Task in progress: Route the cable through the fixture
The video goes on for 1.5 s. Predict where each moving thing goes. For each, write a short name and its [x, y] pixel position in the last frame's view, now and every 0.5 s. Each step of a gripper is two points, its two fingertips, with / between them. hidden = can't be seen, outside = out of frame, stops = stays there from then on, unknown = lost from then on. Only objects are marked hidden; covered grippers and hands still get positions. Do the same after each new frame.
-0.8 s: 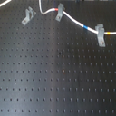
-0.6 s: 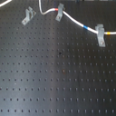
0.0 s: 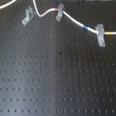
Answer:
robot gripper: outside outside [23, 5]/[24, 3] [25, 7]/[26, 6]

